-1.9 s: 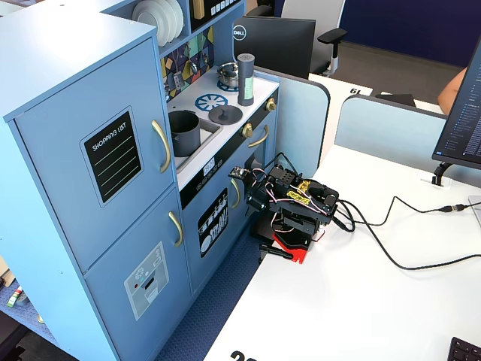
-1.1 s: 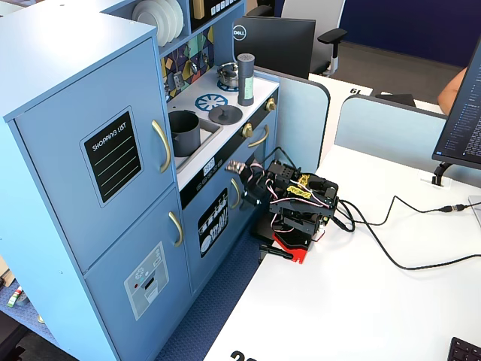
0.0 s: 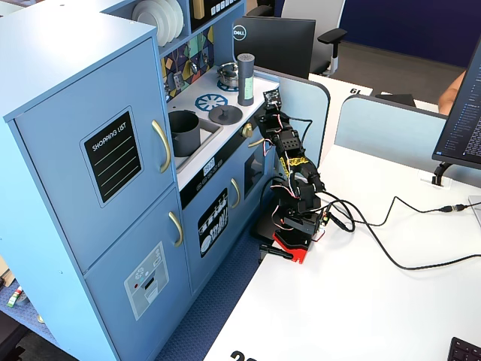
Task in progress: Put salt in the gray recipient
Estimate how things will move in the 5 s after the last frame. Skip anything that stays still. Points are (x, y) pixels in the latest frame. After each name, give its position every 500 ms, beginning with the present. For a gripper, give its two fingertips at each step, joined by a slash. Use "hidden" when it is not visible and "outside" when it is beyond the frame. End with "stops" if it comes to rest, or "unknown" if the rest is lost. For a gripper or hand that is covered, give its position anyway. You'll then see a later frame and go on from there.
gray salt shaker: (246, 80) (246, 80) (246, 80) (246, 80) (246, 80) (246, 80) (245, 79) (238, 74) (225, 62) (202, 69) (188, 78)
black robot gripper: (254, 117)/(263, 114) (246, 103)/(264, 101) (240, 95)/(262, 92) (236, 92)/(258, 87) (230, 91)/(253, 84) (228, 88)/(250, 82) (229, 86)/(249, 81) (225, 80)/(241, 76) (209, 67)/(227, 64) (184, 76)/(200, 71) (172, 81)/(184, 80)

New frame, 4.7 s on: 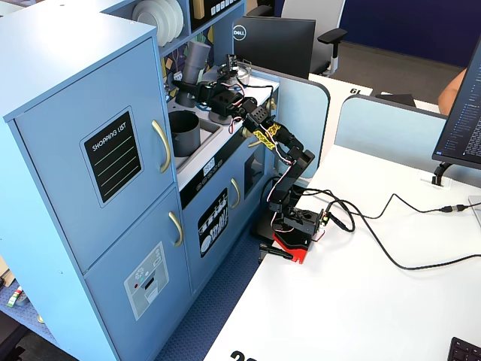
gray salt shaker: (192, 74) (186, 80) (180, 87) (174, 93) (172, 95) (170, 96) (169, 97) (170, 97) (170, 97) (186, 80) (222, 57)
black robot gripper: (173, 82)/(189, 76) (171, 80)/(181, 83) (170, 79)/(173, 91) (168, 77)/(165, 99) (167, 79)/(165, 101) (167, 81)/(164, 104) (166, 82)/(164, 105) (167, 82)/(164, 106) (167, 83)/(164, 106) (173, 68)/(179, 88) (201, 56)/(219, 59)

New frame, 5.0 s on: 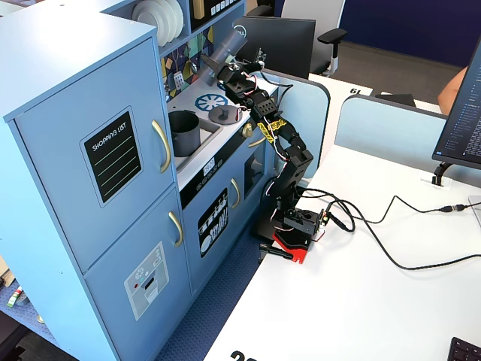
gray salt shaker: (222, 57) (235, 63) (248, 69) (250, 76) (248, 79) stops
black robot gripper: (201, 56)/(219, 59) (218, 66)/(236, 65) (235, 75)/(252, 72) (238, 82)/(255, 77) (235, 85)/(252, 80) (233, 86)/(254, 81) (235, 86)/(259, 81) (239, 106)/(259, 103) (237, 154)/(251, 155) (235, 191)/(247, 194) (245, 216)/(247, 214)

